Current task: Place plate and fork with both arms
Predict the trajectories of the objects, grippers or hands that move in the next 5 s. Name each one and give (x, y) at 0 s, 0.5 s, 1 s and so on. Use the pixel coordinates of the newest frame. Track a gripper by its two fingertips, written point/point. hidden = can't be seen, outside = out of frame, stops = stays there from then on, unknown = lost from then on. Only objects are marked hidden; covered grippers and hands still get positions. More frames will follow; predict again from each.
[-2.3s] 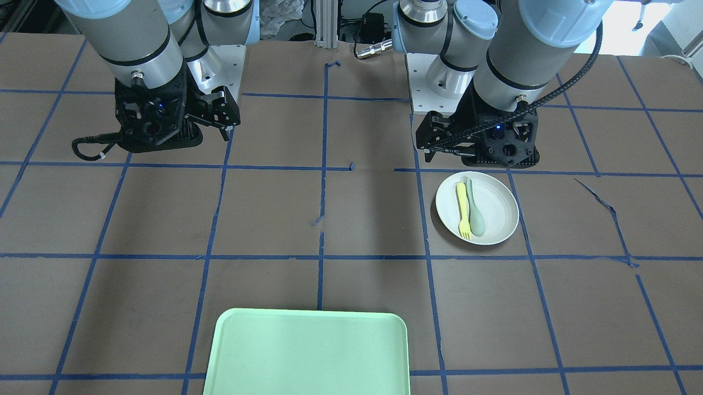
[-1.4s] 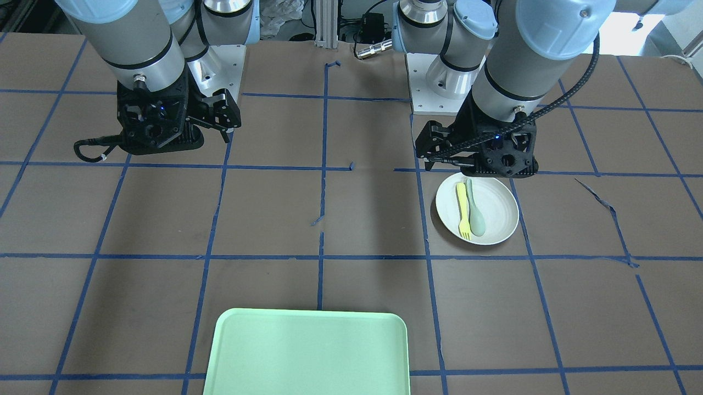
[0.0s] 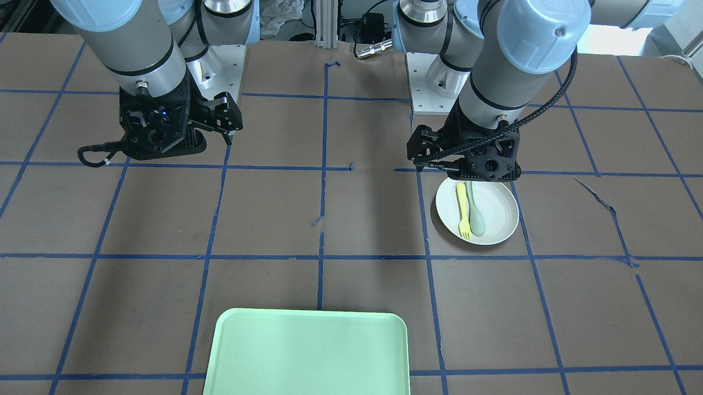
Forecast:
robot's left gripper: (470, 170)/(420, 168) (470, 179)/(420, 178) (468, 190)/(418, 189) (457, 193)/(409, 190) (474, 191)/(424, 191) (536, 195)/(489, 200) (580, 198)/(543, 204) (544, 193)/(511, 196) (527, 193)/(497, 192) (526, 200)/(497, 199) (512, 204)/(506, 204)
robot's right gripper: (228, 142)/(172, 149) (224, 144)/(168, 151) (221, 143)/(165, 149) (221, 143)/(165, 148) (217, 149)/(160, 154) (220, 167)/(165, 172) (224, 171)/(169, 175) (226, 173)/(173, 176) stops

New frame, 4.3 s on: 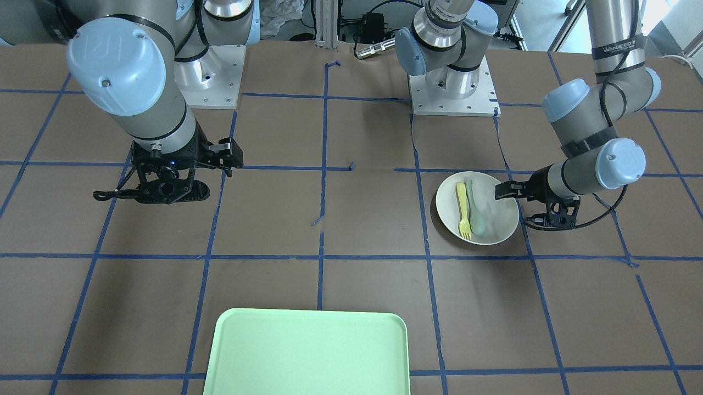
white round plate: (477, 207) (477, 207) (477, 207) (477, 222) (471, 232) (456, 255) (423, 302) (391, 345) (362, 356) (333, 367) (326, 367)
yellow plastic fork: (462, 210) (463, 210) (463, 210) (462, 224) (454, 235) (437, 259) (404, 308) (372, 352) (344, 363) (315, 373) (309, 372)
pale green spoon: (475, 207) (475, 207) (476, 207) (474, 221) (466, 231) (450, 254) (417, 300) (385, 343) (357, 354) (328, 366) (322, 367)
robot's left gripper: (526, 196)/(497, 195) (520, 203)/(500, 203) (513, 207)/(508, 207) (522, 214)/(520, 214) (515, 219)/(513, 219) (494, 244)/(492, 244) (456, 288)/(454, 288) (434, 331)/(432, 332) (389, 356)/(387, 357) (372, 361)/(370, 361) (372, 358)/(370, 358)

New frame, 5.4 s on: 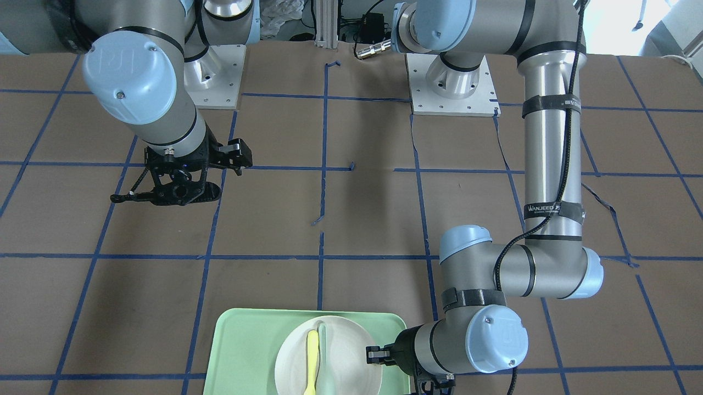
robot's left gripper: (377, 358)/(375, 358) (390, 362)/(369, 363) (470, 313)/(427, 316) (535, 251)/(489, 252) (546, 234)/(500, 234) (551, 227)/(504, 227) (545, 224)/(498, 224) (544, 226)/(498, 225) (542, 225)/(496, 225) stops
robot's right gripper: (238, 172)/(188, 176) (239, 174)/(189, 178) (243, 194)/(193, 198) (259, 248)/(209, 253) (286, 293)/(250, 295) (302, 322)/(271, 324) (312, 355)/(290, 357) (317, 368)/(296, 370) (317, 368)/(297, 370) (315, 364)/(295, 366) (320, 360)/(300, 362)

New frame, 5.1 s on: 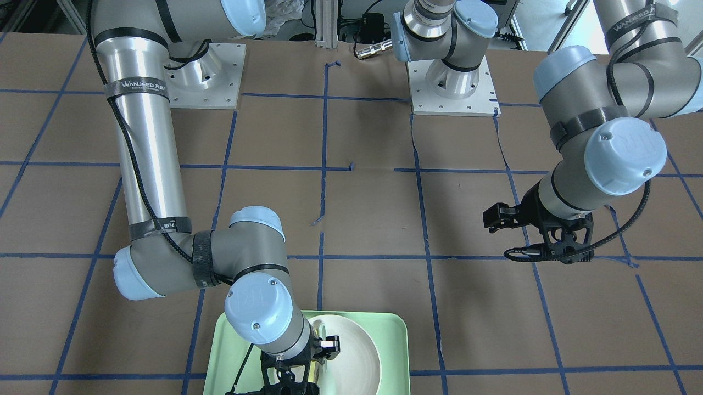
yellow plastic fork: (313, 368) (312, 368) (311, 368) (308, 368) (306, 368) (303, 369) (295, 372) (266, 377) (254, 376) (245, 374) (247, 373)
pale green spoon: (325, 361) (324, 360) (324, 360) (322, 360) (321, 361) (333, 360) (344, 360) stops
robot's left gripper: (538, 228)/(492, 228) (538, 230)/(493, 230) (538, 231)/(493, 231) (537, 232)/(492, 232) (537, 234)/(492, 234) (535, 232)/(490, 232) (534, 234)/(490, 234) (532, 234)/(488, 234) (531, 233)/(486, 233) (525, 233)/(481, 232) (524, 234)/(480, 233)
robot's right gripper: (321, 359)/(301, 361) (322, 356)/(301, 358) (315, 356)/(294, 358) (316, 352)/(295, 354) (315, 352)/(296, 353) (308, 352)/(303, 352) (306, 348)/(301, 348) (279, 347)/(274, 348) (261, 347)/(256, 348) (253, 361)/(248, 361) (256, 360)/(252, 360)

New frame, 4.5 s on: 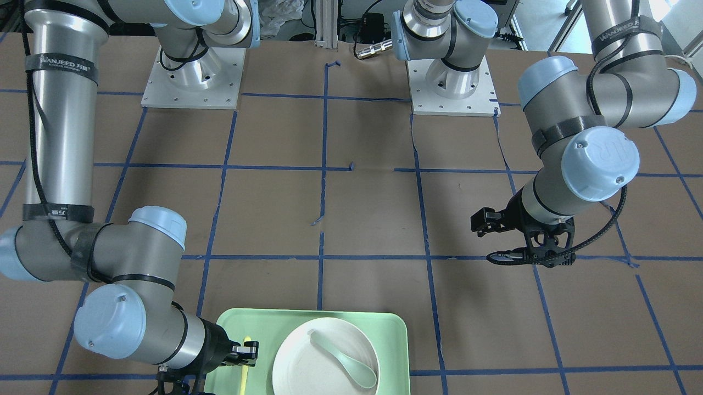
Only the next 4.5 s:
robot's left gripper: (525, 233)/(481, 232) (524, 234)/(480, 233) (525, 238)/(481, 237) (531, 235)/(486, 235) (517, 222)/(472, 223) (515, 213)/(468, 216) (545, 177)/(493, 183) (518, 170)/(467, 175) (502, 170)/(451, 173) (472, 174)/(420, 173)
robot's right gripper: (253, 361)/(248, 361) (256, 359)/(252, 360) (267, 352)/(242, 353) (237, 307)/(190, 308) (205, 250)/(150, 250) (193, 209)/(135, 209) (192, 178)/(133, 178) (194, 173)/(135, 173) (195, 172)/(137, 172) (197, 164)/(138, 164)

